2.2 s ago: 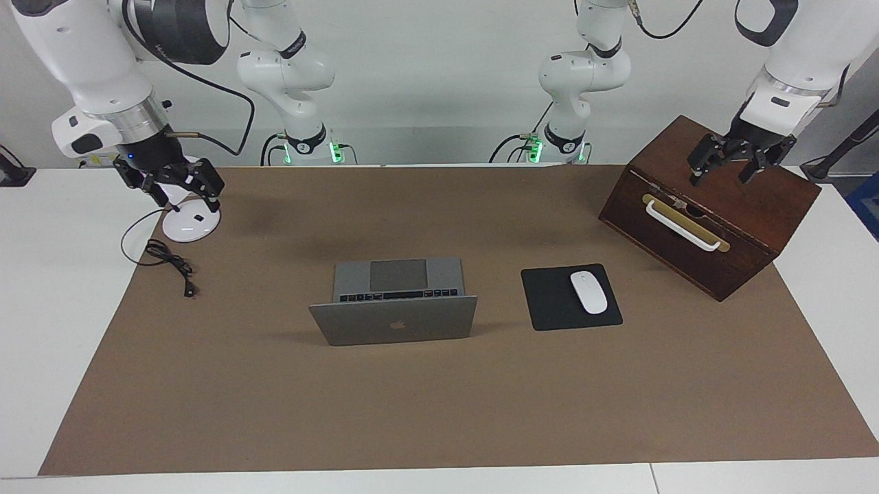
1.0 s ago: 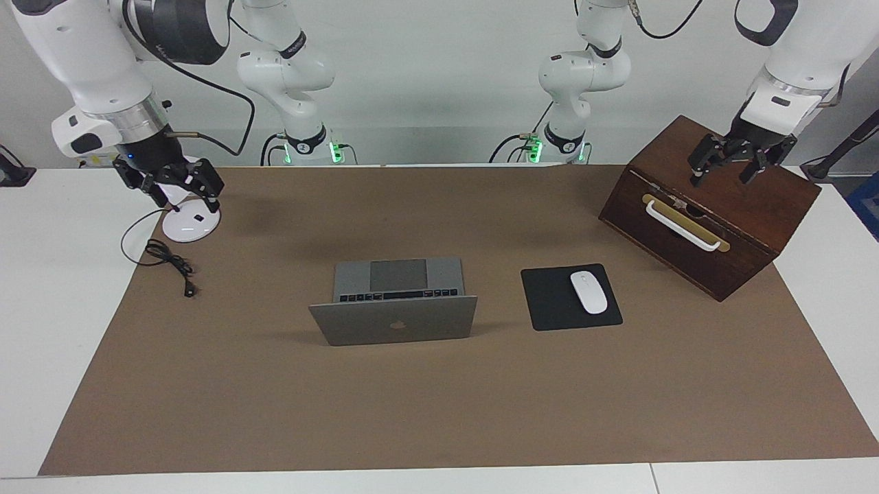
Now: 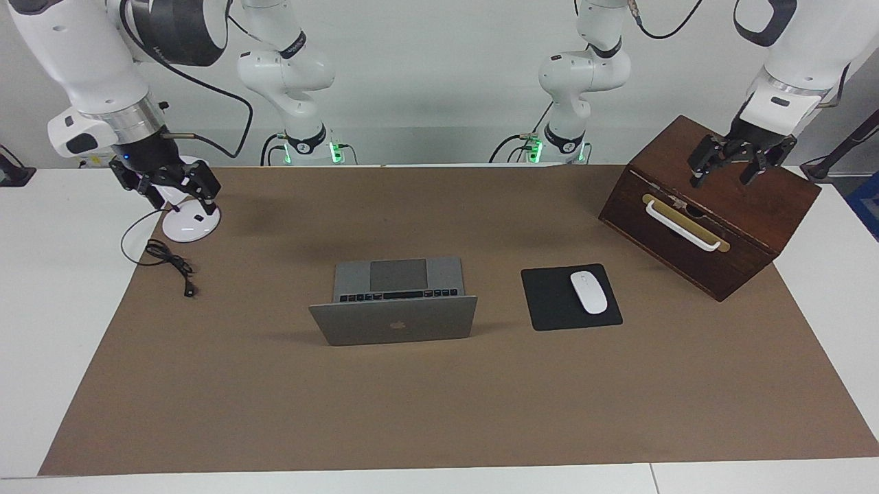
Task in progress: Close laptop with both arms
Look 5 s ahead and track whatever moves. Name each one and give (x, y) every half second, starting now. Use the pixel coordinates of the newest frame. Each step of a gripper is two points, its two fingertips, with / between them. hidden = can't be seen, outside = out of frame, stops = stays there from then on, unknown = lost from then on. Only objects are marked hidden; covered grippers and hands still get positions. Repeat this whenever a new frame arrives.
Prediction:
robot's left gripper: (698, 183)/(744, 180) (699, 183)/(744, 180) (709, 188)/(730, 187) (713, 189)/(714, 189) (679, 207)/(679, 207) (621, 221)/(621, 221) (556, 222)/(556, 222) (502, 229)/(502, 230) (474, 243)/(475, 243) (458, 255)/(458, 255) (455, 263)/(455, 264)
robot's right gripper: (162, 206)/(210, 212) (160, 206)/(207, 212) (157, 206)/(205, 212) (137, 223)/(178, 228) (138, 249)/(146, 250) (115, 285)/(115, 285) (95, 320)/(96, 320) (120, 364)/(121, 364) (222, 373)/(222, 373) (284, 363)/(285, 363) (340, 353)/(341, 353)

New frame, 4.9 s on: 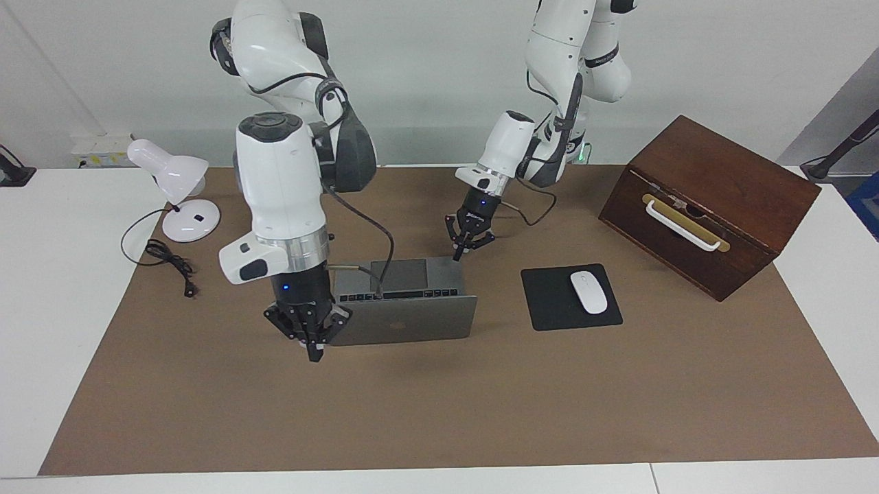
robot's right gripper: (329, 356)/(329, 356) (355, 347)/(356, 347) (370, 325)/(371, 325) (372, 314)/(372, 314) (369, 308)/(369, 308) (369, 300)/(369, 300) (369, 304)/(370, 304) (369, 306)/(370, 306) (365, 290)/(365, 290) (364, 282)/(365, 282) (363, 274)/(363, 274)

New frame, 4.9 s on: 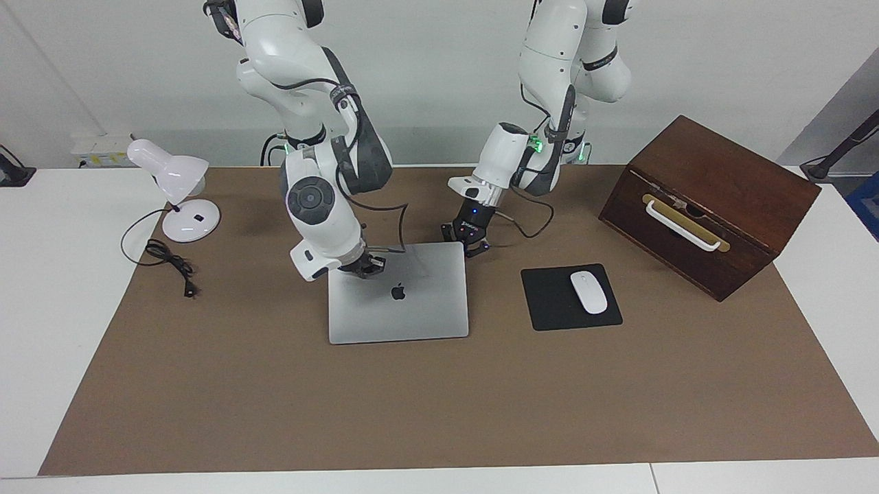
robot's left gripper: (452, 268)/(452, 269) (452, 268)/(452, 269) (452, 269)/(452, 269) (452, 269)/(452, 269) (452, 269)/(452, 269) (452, 269)/(452, 269) (455, 270)/(455, 270) (465, 271)/(465, 271) (479, 253)/(479, 254) (495, 230)/(495, 230) (545, 218)/(545, 218)
robot's right gripper: (363, 275)/(363, 275) (362, 268)/(363, 268) (363, 266)/(363, 266) (363, 265)/(363, 265) (363, 265)/(363, 265) (351, 264)/(351, 264) (273, 259)/(280, 260) (205, 257)/(248, 261) (164, 259)/(218, 265) (177, 236)/(228, 241) (161, 216)/(210, 222)

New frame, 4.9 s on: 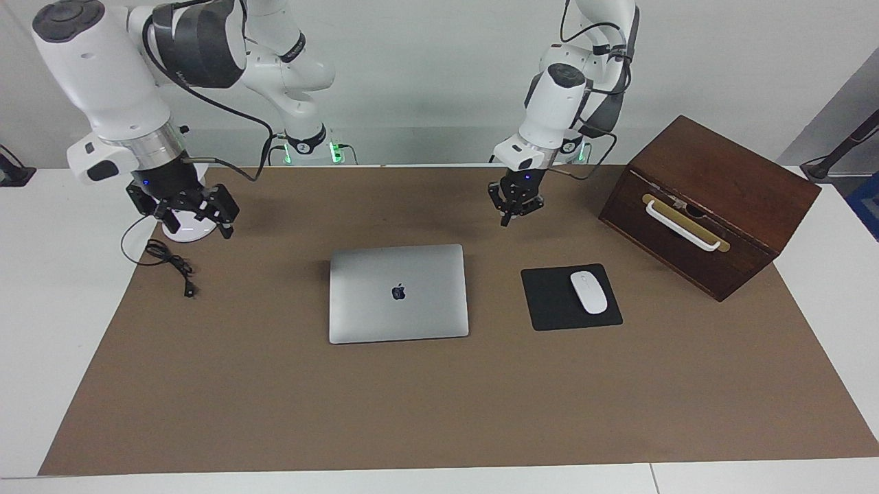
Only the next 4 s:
robot's left gripper: (531, 219)/(531, 220) (587, 210)/(588, 210) (603, 199)/(634, 202) (651, 182)/(693, 182) (679, 181)/(723, 179) (682, 197)/(725, 195) (681, 197)/(724, 195) (683, 189)/(726, 187) (687, 187)/(730, 185)
robot's right gripper: (167, 221)/(217, 227) (162, 205)/(214, 208) (166, 204)/(220, 204) (171, 183)/(223, 185) (167, 184)/(218, 187) stops

